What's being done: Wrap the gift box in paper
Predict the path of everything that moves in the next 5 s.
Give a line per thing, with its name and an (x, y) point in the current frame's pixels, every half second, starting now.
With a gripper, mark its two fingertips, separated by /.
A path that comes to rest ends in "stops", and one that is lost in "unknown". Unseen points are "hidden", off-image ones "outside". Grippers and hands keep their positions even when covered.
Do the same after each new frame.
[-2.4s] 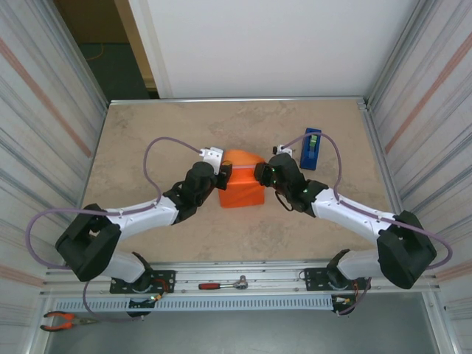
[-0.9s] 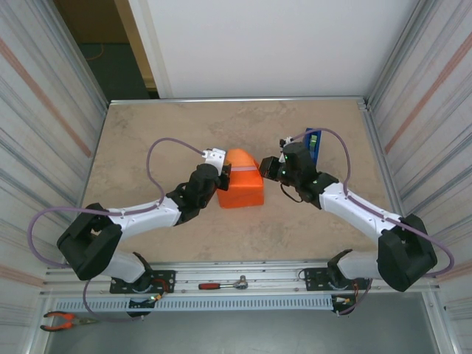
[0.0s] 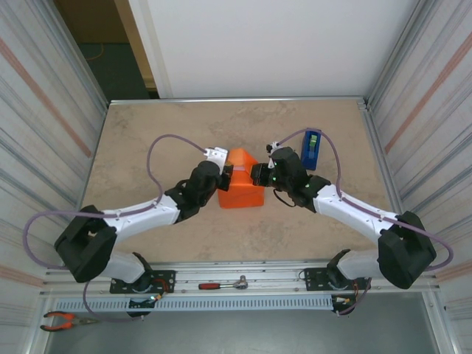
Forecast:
robot's left gripper: (219, 158)/(227, 160) (195, 139)/(196, 139) (226, 158)/(227, 158) (232, 166)/(233, 166) (232, 164)/(232, 164) (230, 162)/(236, 163) (232, 162)/(243, 163) (234, 165)/(245, 167) stops
robot's right gripper: (254, 169)/(254, 169) (254, 168)/(254, 168) (254, 168)/(254, 168) (254, 168)/(254, 168) (262, 167)/(262, 167) (254, 174)/(254, 175) (254, 175)/(254, 175) (253, 176)/(254, 176) (265, 148)/(265, 148) (240, 159)/(240, 159) (246, 162)/(246, 162)

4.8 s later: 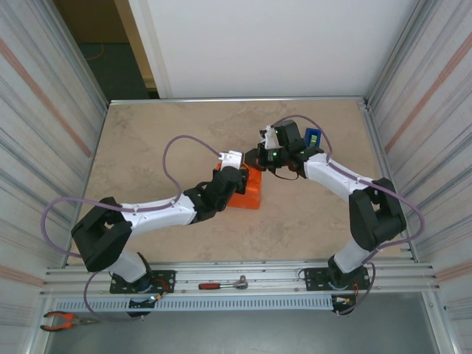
robot's left gripper: (233, 165)/(243, 167) (229, 166)/(239, 168) (223, 136)/(232, 136) (236, 160)/(240, 161) (234, 173)/(238, 175) (233, 178)/(235, 180) (232, 175)/(236, 176) (234, 171)/(237, 173) (232, 181)/(233, 182) stops
robot's right gripper: (243, 161)/(243, 161) (247, 167)/(247, 167) (246, 169)/(246, 169) (247, 168)/(247, 168) (248, 166)/(248, 167) (246, 161)/(247, 162) (243, 185)/(243, 185) (243, 185)/(243, 185) (245, 178)/(245, 179) (315, 131)/(321, 138) (315, 142)/(320, 150)

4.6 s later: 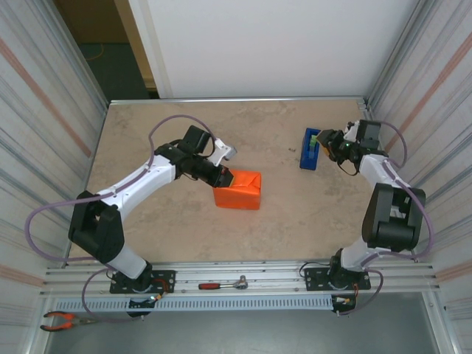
robot's right gripper: (319, 137)/(323, 144) (314, 143)/(319, 151) (313, 148)/(317, 153) (314, 149)/(314, 150) (314, 141)/(314, 141) (314, 163)/(314, 164) (311, 164)/(311, 164) (296, 158)/(296, 158) (250, 168)/(250, 168) (242, 176)/(243, 176) (241, 178)/(241, 178)

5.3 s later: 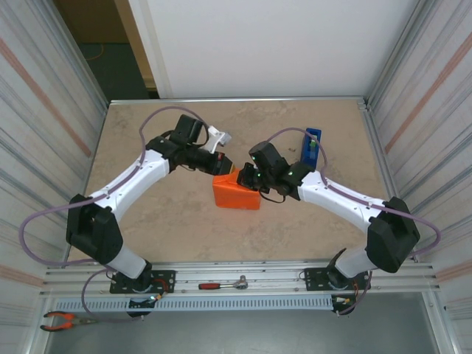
robot's left gripper: (233, 168)/(233, 168) (239, 169)/(240, 169) (238, 172)/(238, 172) (236, 173)/(236, 173) (233, 181)/(233, 181) stops

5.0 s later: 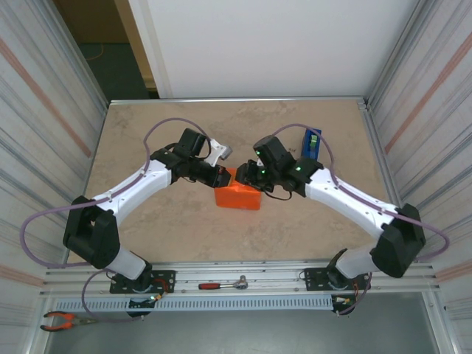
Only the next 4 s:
orange wrapped gift box: (238, 188) (238, 188) (238, 188) (238, 188) (238, 185) (239, 164) (240, 153) stops
robot's left gripper: (231, 181)/(231, 181) (231, 180)/(231, 180) (232, 179)/(232, 179) (230, 152)/(241, 154) (182, 184)/(203, 180) (178, 179)/(199, 175) (143, 159)/(170, 156) (142, 166)/(167, 166) (145, 161)/(169, 163)
robot's right gripper: (239, 175)/(247, 178) (241, 173)/(241, 173) (241, 177)/(241, 177) (249, 186)/(250, 186) (239, 208)/(239, 208) (247, 151)/(248, 151) (316, 149)/(341, 159) (325, 176)/(350, 182) (321, 164)/(346, 168)

